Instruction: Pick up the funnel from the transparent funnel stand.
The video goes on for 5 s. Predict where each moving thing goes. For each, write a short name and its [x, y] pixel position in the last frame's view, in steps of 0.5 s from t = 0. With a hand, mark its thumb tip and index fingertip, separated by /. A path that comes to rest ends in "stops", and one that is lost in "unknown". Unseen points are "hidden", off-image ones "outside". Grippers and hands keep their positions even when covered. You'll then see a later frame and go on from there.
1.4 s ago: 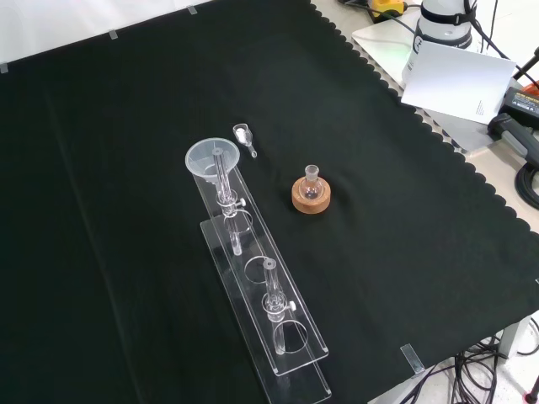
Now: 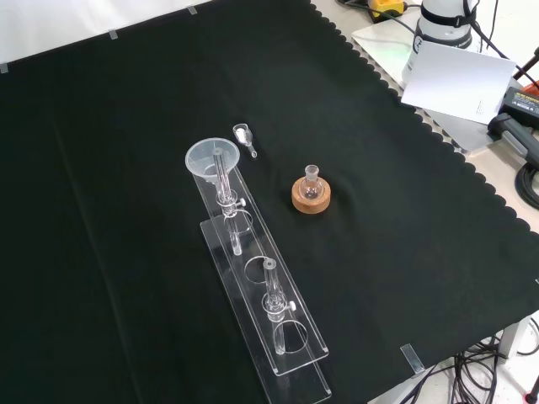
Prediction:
white five-fingered robot hand: outside outside [302, 28]/[206, 7] [288, 51]/[191, 31] [279, 76]/[180, 68] [273, 102]/[173, 101] [269, 128]/[168, 130] [253, 151]/[157, 154] [255, 157]/[162, 164] [263, 163]/[166, 171] [261, 167]/[169, 177]

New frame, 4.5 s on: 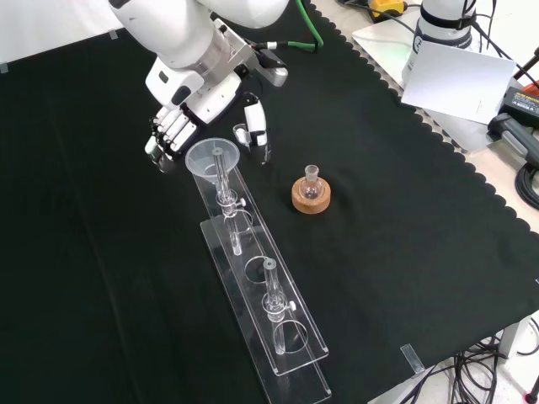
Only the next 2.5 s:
translucent plastic funnel: [212, 161] [213, 161] [214, 160] [216, 159] [220, 147] [219, 130]
white five-fingered robot hand: [263, 163]/[166, 171] [261, 167]/[169, 177] [261, 167]/[173, 177] [260, 167]/[179, 176] [257, 161]/[187, 165] [251, 147]/[185, 146]

